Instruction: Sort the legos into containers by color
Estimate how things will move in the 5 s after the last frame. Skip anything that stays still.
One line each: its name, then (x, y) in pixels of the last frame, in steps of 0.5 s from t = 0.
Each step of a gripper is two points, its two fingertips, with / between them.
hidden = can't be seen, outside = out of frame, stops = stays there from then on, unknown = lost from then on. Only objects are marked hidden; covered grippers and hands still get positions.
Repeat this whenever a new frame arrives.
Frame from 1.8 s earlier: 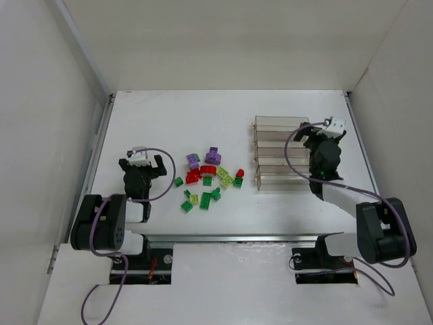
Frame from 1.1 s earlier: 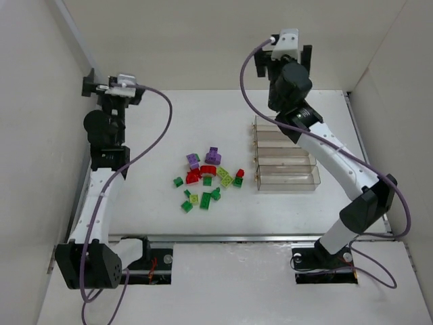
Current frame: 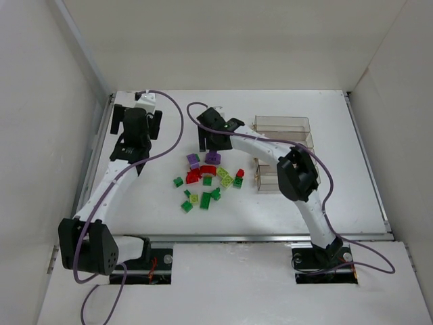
small purple brick: (213, 152) (213, 152) (212, 151) (217, 123) hidden (235, 116) (263, 117) (272, 115) (272, 121) (266, 129) hidden
rounded purple brick: (213, 158) (213, 158) (212, 158) (212, 127) (216, 125) hidden (208, 129) (209, 129) (210, 128) (210, 127) (214, 132)
robot's left gripper: (118, 120)/(146, 124) (120, 120)/(147, 124) (129, 122)/(154, 129) (177, 110)/(195, 134) (209, 115)/(219, 140) (209, 120)/(213, 128) (203, 122)/(208, 129) (204, 125)/(209, 132) (204, 121)/(209, 127) (206, 121)/(210, 128) (216, 125)/(216, 133)
robot's right gripper: (205, 149)/(221, 148) (207, 153)/(218, 152) (208, 151)/(216, 150) (212, 104)/(219, 104) (206, 118)/(212, 117) (216, 113)/(222, 113) (264, 110)/(270, 115) (273, 103)/(278, 109) (275, 115)/(282, 128) (256, 99)/(276, 103) (222, 146)/(227, 123)

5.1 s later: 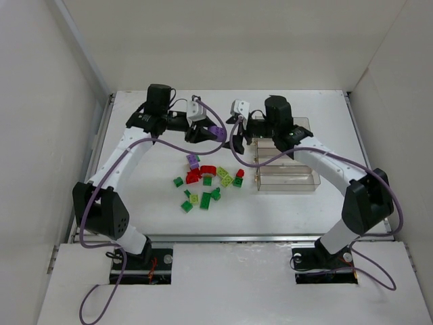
rounded purple brick: (216, 133) (216, 133) (252, 111) (272, 108) (277, 123) hidden hidden hidden hidden hidden hidden
rectangular red brick: (196, 173) (196, 173) (196, 173) (196, 173) (196, 173) (196, 173) hidden hidden hidden (199, 136) (212, 124)
square green brick: (207, 181) (207, 181) (207, 181) (207, 181) (207, 181) (207, 181) (207, 181) (207, 180) (207, 179) (206, 171) (206, 171)
robot's left gripper: (217, 127)/(217, 136) (217, 128)/(217, 136) (203, 112)/(213, 137) (179, 108)/(198, 127) (181, 112)/(199, 131) (187, 134)/(190, 157) (196, 151)/(185, 169) (200, 157)/(193, 166) (198, 159)/(194, 166) (193, 125)/(194, 134) (200, 115)/(204, 124)
robot's right gripper: (221, 145)/(225, 124) (217, 139)/(218, 129) (234, 112)/(239, 109) (271, 108)/(275, 114) (274, 111)/(282, 129) (265, 102)/(282, 114) (248, 115)/(267, 119) (247, 115)/(264, 117) (248, 115)/(266, 116) (242, 112)/(259, 109) (216, 117)/(226, 116)

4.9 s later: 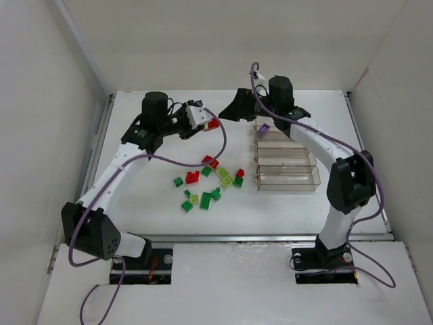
light purple brick: hidden hidden hidden hidden hidden (218, 116) (220, 118) (220, 118) (212, 112) (208, 112) (208, 114)
rectangular red brick: (212, 124) (212, 127) (222, 130) (252, 130) (271, 137) (274, 142) stops
small lime brick: (206, 127) hidden hidden hidden (205, 134) (216, 128) (228, 125) (228, 124) (242, 125) hidden (284, 160)
robot's left gripper: (200, 115)/(204, 125) (203, 115)/(207, 124) (201, 117)/(205, 125) (198, 118)/(202, 126) (200, 120)/(204, 128) (213, 119)/(216, 128) (223, 115)/(225, 125) (223, 114)/(224, 124) (216, 109)/(219, 118) (207, 109)/(211, 118) (207, 111)/(212, 119)
robot's right gripper: (219, 115)/(230, 115) (212, 124)/(219, 124) (214, 125)/(216, 125) (264, 125)/(268, 127) (266, 134)/(279, 140) (259, 117)/(276, 108) (226, 138)/(234, 113) (222, 131)/(225, 118) (233, 131)/(236, 124) (268, 146)/(276, 146) (266, 154)/(287, 155)

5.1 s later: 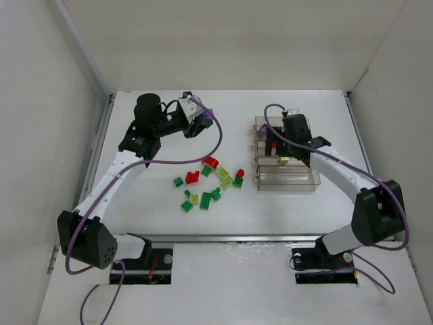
light purple brick: (208, 114) (216, 125) (221, 122) (232, 125) (232, 122) (226, 113) (222, 111) (220, 111) (223, 115) stops
sloped green brick: hidden hidden (228, 118) (238, 123) (238, 115) (247, 125) (272, 153) (293, 174) (303, 178) (307, 179) (307, 179)
robot's left gripper: (208, 112)/(213, 120) (219, 120)/(220, 130) (226, 116)/(226, 127) (237, 118)/(236, 129) (238, 114)/(238, 126) (232, 108)/(233, 119) (220, 104)/(224, 114) (221, 106)/(225, 115) (224, 111)/(227, 121) stops
robot's right gripper: (266, 150)/(288, 150) (240, 131)/(250, 113) (239, 113)/(235, 103) (238, 117)/(230, 106) (237, 118)/(232, 112) (248, 121)/(248, 119) (273, 142)/(279, 143) (280, 166)/(301, 170) (265, 123)/(283, 121) (219, 125)/(230, 118) (220, 115)/(220, 115)

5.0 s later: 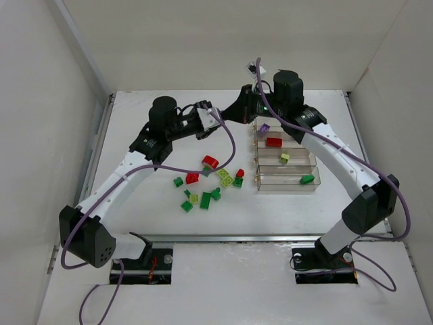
light purple brick: (220, 116) (220, 116) (239, 119) (270, 124) (275, 128) (279, 131) (279, 131) (279, 131) (279, 131) (279, 131) hidden
curved red brick: (210, 162) (210, 162) (210, 162) (210, 162) (210, 162) hidden hidden hidden (221, 102) (221, 112) (216, 115)
square green brick: (206, 171) (206, 171) (206, 171) (206, 171) (206, 171) hidden (204, 173) (209, 167) (226, 112) (228, 120) (225, 112)
robot's left gripper: (222, 113)/(225, 122) (221, 108)/(228, 126) (214, 102)/(227, 129) (197, 126)/(212, 148) (201, 139)/(209, 162) (214, 147)/(206, 167) (212, 161)/(207, 168) (214, 154)/(210, 161) (215, 98)/(219, 106) (217, 112)/(222, 119) (213, 114)/(218, 122)
robot's right gripper: (220, 115)/(220, 115) (219, 115)/(220, 115) (248, 104)/(248, 104) (275, 119)/(276, 120) (271, 120)/(280, 123) (266, 115)/(282, 120) (266, 110)/(283, 112) (269, 108)/(286, 109) (240, 117)/(256, 107) (222, 128)/(232, 120) (226, 123)/(227, 122)

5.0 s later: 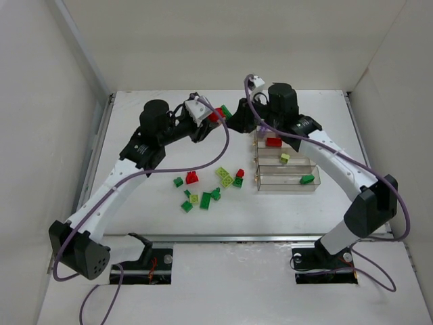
curved red brick: (216, 115) (212, 126) (213, 128) (216, 133) (221, 140) (228, 145) (229, 146) (238, 133) (271, 137) (268, 140) hidden
square green brick: (225, 112) (272, 153) (276, 177) hidden (270, 179) stops
robot's left gripper: (213, 114)/(218, 122) (208, 125)/(214, 132) (209, 127)/(214, 134) (208, 127)/(214, 134) (221, 139)/(223, 148) (229, 143)/(229, 152) (228, 144)/(228, 153) (213, 125)/(225, 149) (184, 128)/(204, 146) (188, 130)/(204, 151) (197, 155)/(198, 177)
robot's right gripper: (226, 123)/(228, 122) (269, 163)/(272, 164) (274, 185)/(276, 186) (260, 177)/(282, 181) (244, 147)/(259, 131) (229, 155)/(237, 133) (227, 150)/(230, 141) (238, 133)/(243, 127) (269, 129)/(277, 130) (262, 130)/(281, 134) (238, 131)/(258, 125)

